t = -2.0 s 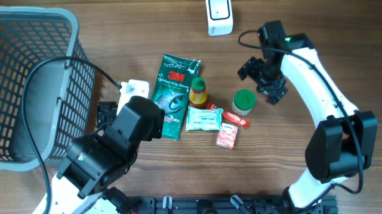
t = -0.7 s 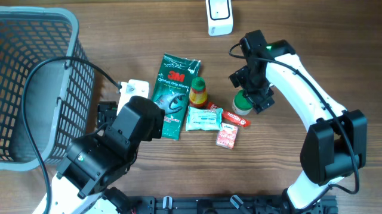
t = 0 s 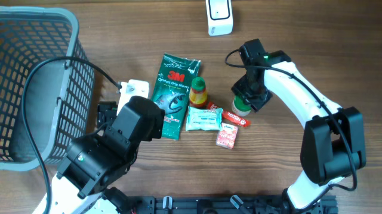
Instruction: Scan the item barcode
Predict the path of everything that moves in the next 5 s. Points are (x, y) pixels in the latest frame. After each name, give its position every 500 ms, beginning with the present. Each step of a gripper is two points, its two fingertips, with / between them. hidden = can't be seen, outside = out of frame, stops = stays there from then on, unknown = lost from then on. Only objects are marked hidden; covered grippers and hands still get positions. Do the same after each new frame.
small white jar with green lid: (242, 104) (249, 100) (249, 100) (248, 100) (246, 96) (248, 97) (248, 97) (248, 97) (248, 97) (248, 96) (248, 94)
robot's right gripper: (239, 96)/(251, 107) (240, 91)/(268, 89) (246, 77)/(263, 101) (248, 84)/(249, 109) (243, 90)/(254, 105) (239, 95)/(266, 95) (240, 72)/(261, 93) (249, 75)/(253, 103) (246, 80)/(251, 106) (246, 88)/(254, 102) (238, 88)/(264, 97)

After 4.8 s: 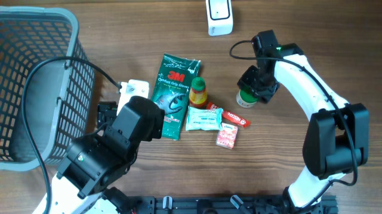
small white jar with green lid: (248, 95) (248, 94) (248, 94) (248, 94) (247, 94) (246, 95) (245, 97) (246, 102) (248, 107) (247, 109) (242, 112)
robot's right gripper: (243, 89)/(257, 98) (239, 70)/(266, 80) (242, 71)/(268, 86) (240, 80)/(264, 96) (236, 88)/(256, 101) (240, 92)/(255, 103) (235, 93)/(249, 104) (237, 96)/(251, 109) (234, 105)/(248, 118) (235, 100)/(249, 113) (225, 106)/(244, 115)

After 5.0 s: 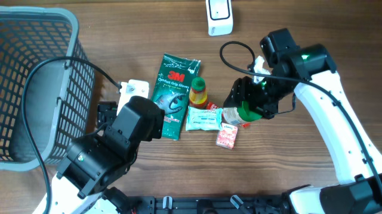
small white jar with green lid: (242, 112) (248, 68) (250, 56) (237, 34) (227, 26) (258, 27) (299, 29) (351, 53) (380, 91) (378, 105) (377, 106)
robot's right gripper: (226, 105)/(245, 114) (238, 55)/(258, 63) (239, 42)/(258, 49) (225, 23)/(244, 24) (215, 8)/(233, 7) (213, 6)/(231, 4) outside/(271, 1) (357, 43)/(374, 56) outside (380, 90)/outside outside

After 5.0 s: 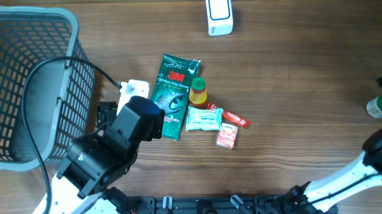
small red and white tissue packet: (227, 136) (227, 136) (227, 136) (227, 136) (227, 136) (227, 136) (227, 136) (226, 137) (224, 136) (224, 126) (237, 103)
robot's right gripper: outside outside (306, 53)/(320, 79) (235, 89)/(262, 91) (228, 104)/(245, 88) (228, 122)/(238, 112) (225, 126)/(232, 117) (225, 130)/(231, 123) (225, 128)/(226, 128) (227, 119)/(228, 119) (241, 99)/(243, 100)

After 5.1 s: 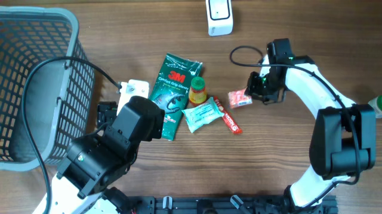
small red and white tissue packet: (240, 98) (244, 96) (244, 97) (242, 98) (239, 100) (234, 100) (233, 90) (235, 96) (233, 104) (231, 98) (241, 63)
robot's right gripper: (246, 93)/(253, 95) (251, 75)/(267, 83) (247, 86)/(256, 84) (243, 92)/(249, 90) (244, 94)/(245, 94) (242, 98)/(242, 99) (242, 89)/(242, 90) (244, 98)/(244, 98) (246, 103)/(246, 103) (239, 107)/(239, 107) (263, 45)/(263, 45)

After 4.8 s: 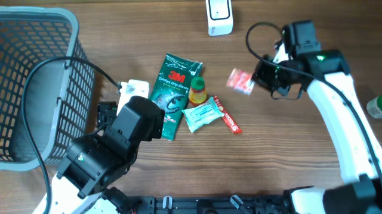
small red and white tissue packet: (241, 81) (241, 37) (237, 10) (223, 6) (226, 5) (256, 10) (325, 45) (370, 72) (376, 86) hidden (376, 86)
robot's right gripper: (255, 74)/(255, 74) (260, 28)/(260, 28) (243, 3)/(243, 3) (231, 5)/(231, 5) (231, 3)/(231, 3) outside (349, 38)/(350, 39) outside (367, 46)/outside (290, 20)/(297, 42) (227, 40)/(236, 58)

